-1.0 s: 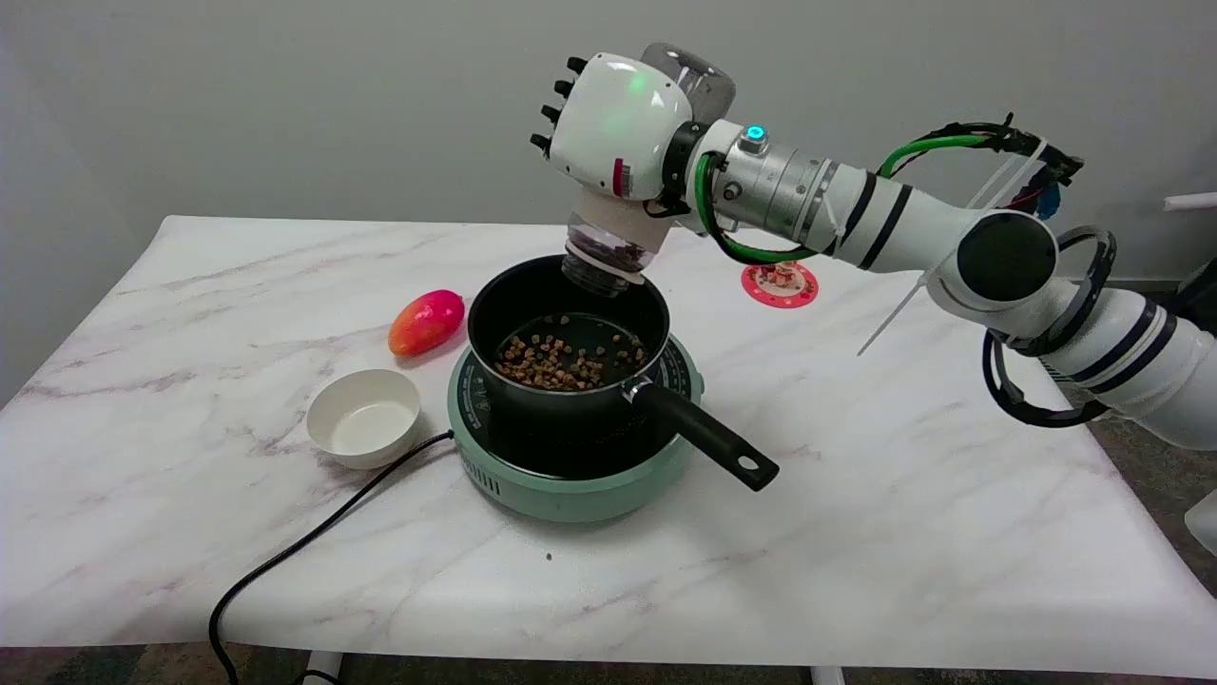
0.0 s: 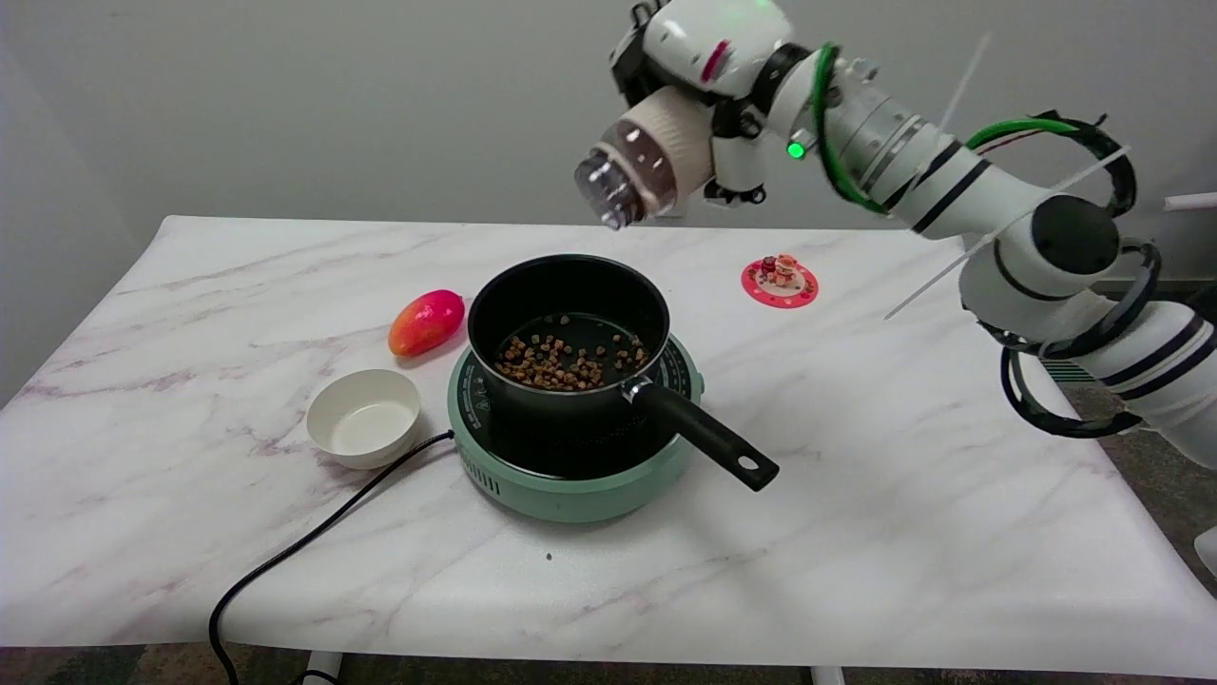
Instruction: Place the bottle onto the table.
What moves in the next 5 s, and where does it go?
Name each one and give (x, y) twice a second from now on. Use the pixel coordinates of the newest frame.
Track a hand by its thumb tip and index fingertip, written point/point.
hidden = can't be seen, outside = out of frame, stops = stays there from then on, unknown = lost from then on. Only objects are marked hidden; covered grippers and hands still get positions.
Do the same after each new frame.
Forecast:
clear bottle with beige sleeve: (677, 141) (808, 112) (934, 160) (958, 198) (958, 230) (950, 257) (910, 270) (875, 282) (858, 296) (852, 310) (854, 319)
five-fingered robot hand: (715, 194)/(637, 114) (801, 188)/(772, 92) (900, 232)/(902, 144) (916, 262)/(931, 178) (911, 286)/(935, 203) (900, 306)/(930, 225) (865, 315)/(891, 239) (834, 324)/(857, 252) (820, 335)/(843, 265) (814, 346)/(837, 277) (822, 351)/(836, 285)

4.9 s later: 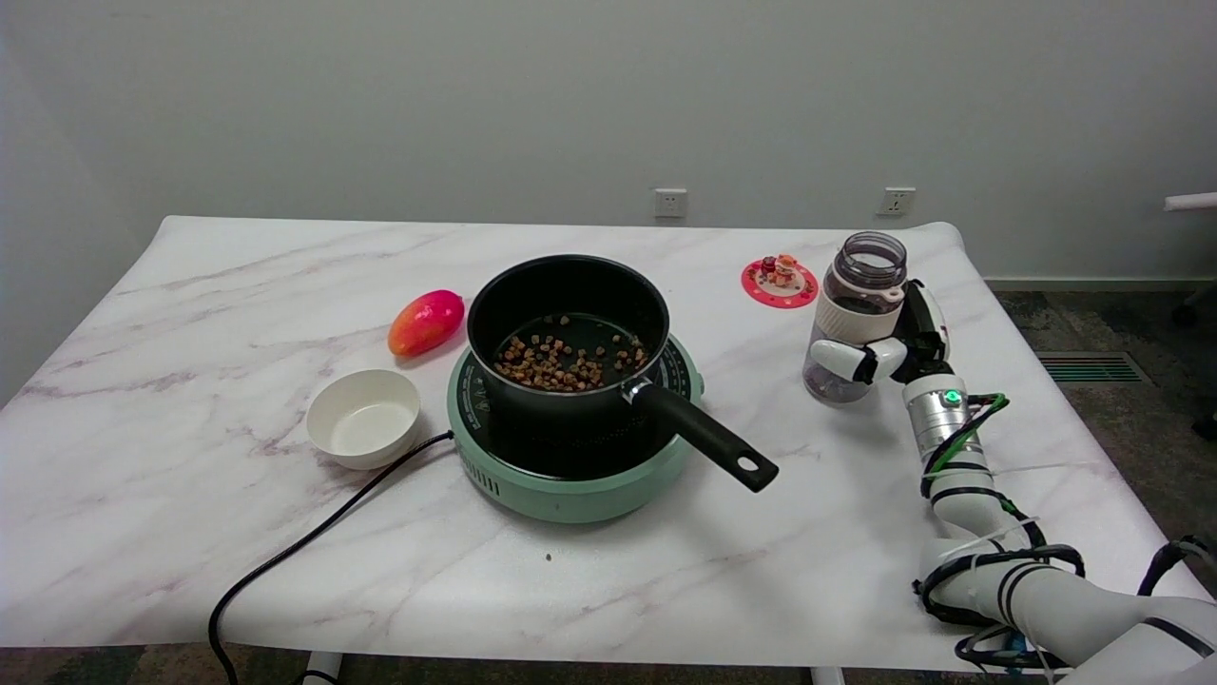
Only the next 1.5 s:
five-fingered robot hand: (816, 350)/(839, 284) (846, 354)/(827, 289) (850, 360)/(842, 280) (880, 379)/(879, 253)

